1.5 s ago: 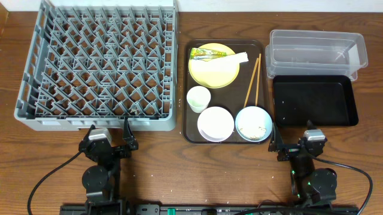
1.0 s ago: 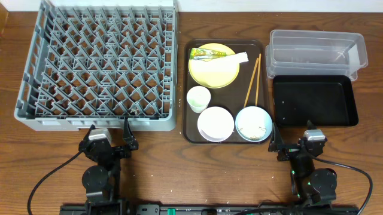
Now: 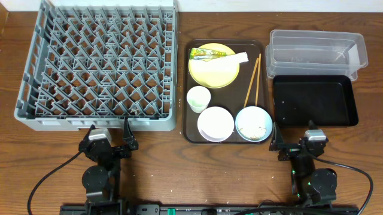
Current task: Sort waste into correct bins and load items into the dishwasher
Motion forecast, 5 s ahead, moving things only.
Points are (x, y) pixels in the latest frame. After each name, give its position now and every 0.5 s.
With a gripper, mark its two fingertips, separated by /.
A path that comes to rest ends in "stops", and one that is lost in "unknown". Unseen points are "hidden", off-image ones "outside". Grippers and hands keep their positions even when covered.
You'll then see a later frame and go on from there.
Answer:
white paper napkin: (220, 62) (220, 62) (220, 62) (220, 62) (220, 62) (220, 62) (220, 62) (220, 62) (223, 66) (253, 49) (298, 47)
robot's left gripper: (93, 126)/(125, 120) (93, 126)/(125, 120) (90, 126)/(123, 120) (83, 114)/(119, 111) (83, 99)/(120, 96) (90, 98)/(124, 94) (94, 98)/(127, 94) stops
robot's right gripper: (276, 123)/(308, 122) (279, 121)/(311, 121) (279, 118)/(313, 114) (279, 108)/(318, 97) (245, 55)/(275, 39) (211, 49)/(235, 31) (208, 55)/(222, 35) (210, 67)/(219, 52) (215, 61)/(215, 61) (255, 20)/(255, 20) (324, 36)/(324, 36)

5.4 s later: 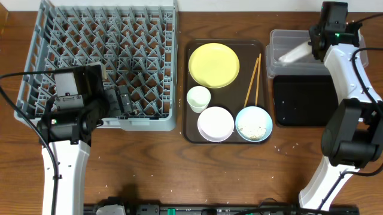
light blue bowl: (254, 124) (254, 124) (254, 124) (254, 124) (254, 124) (256, 126) (262, 123) (264, 114) (300, 93) (312, 84) (308, 87)
rice and food scraps: (253, 128) (253, 128) (253, 128) (253, 128) (253, 128) (255, 129) (261, 126) (264, 118) (300, 100) hidden (308, 107)
pale pink bowl: (215, 124) (215, 124) (215, 124) (215, 124) (215, 124) (216, 125) (222, 127) stops
robot's right gripper: (321, 31)/(324, 47) (299, 15)/(316, 28) (239, 72)/(259, 75) (239, 104)/(247, 106) (236, 112)/(245, 113) (238, 114)/(247, 115) (245, 120)/(245, 120) (247, 113)/(247, 113) (293, 83)/(293, 83) (307, 79)/(307, 79) (312, 81)/(312, 81)

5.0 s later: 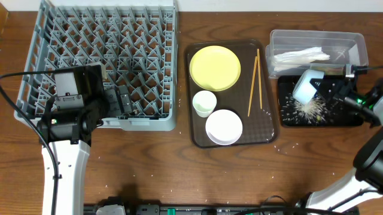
light blue bowl: (308, 87) (305, 93) (308, 90) (310, 88) (306, 92) (286, 104) (271, 120) (264, 122) (256, 122) (258, 123) (262, 125)
robot's right gripper: (312, 81)/(312, 81) (311, 83)/(311, 83) (312, 83)/(312, 83) (316, 79)/(316, 79) (313, 82)/(313, 82) (279, 89)/(279, 89) (252, 118)/(252, 118) (247, 119)/(247, 119) (238, 121)/(238, 121) (245, 129)/(245, 129) (239, 122)/(251, 122)

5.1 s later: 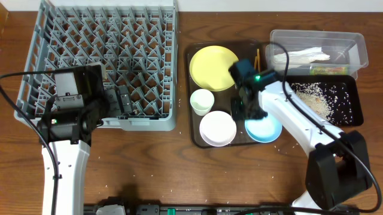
pale green cup: (202, 102) (202, 102) (202, 102) (202, 102) (202, 102) (202, 102) (202, 102) (203, 103) (203, 101) (208, 79) (186, 87)
robot's left gripper: (95, 99)/(127, 95) (95, 99)/(127, 95) (95, 99)/(127, 95) (95, 99)/(127, 95) (95, 99)/(127, 95) (101, 107)/(132, 102) (107, 110)/(136, 104) (107, 110)/(136, 104) (107, 111)/(136, 103) (148, 97)/(165, 89) (170, 93)/(172, 85)
robot's right gripper: (236, 113)/(248, 113) (214, 86)/(232, 85) (208, 91)/(225, 90) (209, 99)/(225, 98) (205, 93)/(220, 93) (204, 92)/(219, 92) (206, 99)/(217, 99) (210, 103)/(212, 103) (212, 102)/(212, 102) (211, 80)/(211, 80) (186, 85)/(186, 85)

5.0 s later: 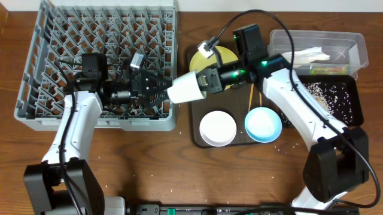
pale green cup: (186, 87) (177, 85) (171, 85) (169, 85) (168, 86) (168, 86) (162, 94) (145, 88) (151, 100) (155, 107) (156, 108)
robot's left gripper: (170, 93)/(172, 85) (172, 93)/(173, 86) (171, 93)/(172, 87) (168, 92)/(168, 84) (166, 91)/(165, 84) (166, 91)/(165, 84) (153, 98)/(162, 89) (127, 93)/(146, 88) (136, 100)/(155, 97) (134, 102)/(162, 97) (146, 95)/(174, 95)
robot's right gripper: (186, 85)/(186, 85) (175, 82)/(175, 82) (170, 84)/(170, 84) (168, 86)/(168, 86) (167, 87)/(168, 87) (169, 82)/(175, 81) (212, 67)/(220, 72) (207, 79)/(220, 81) (206, 85)/(222, 86) (210, 85)/(224, 85) (244, 74)/(268, 72)

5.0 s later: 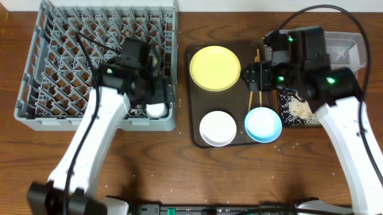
pale pink bowl: (218, 128) (218, 128) (218, 128) (218, 128) (218, 128) (218, 128) (218, 128) (218, 128) (202, 97) hidden (127, 44)
robot's left gripper: (146, 95)/(174, 95) (186, 106)/(211, 116) (192, 113)/(214, 122) (201, 119)/(214, 125) (203, 121)/(209, 123) (202, 122)/(207, 124) (204, 122)/(206, 123) (201, 121)/(202, 122) (178, 90)/(180, 90) (132, 58)/(133, 58) (119, 52)/(120, 52)
robot's right gripper: (244, 74)/(268, 72) (254, 81)/(281, 80) (254, 81)/(282, 81) (253, 82)/(280, 81) stops

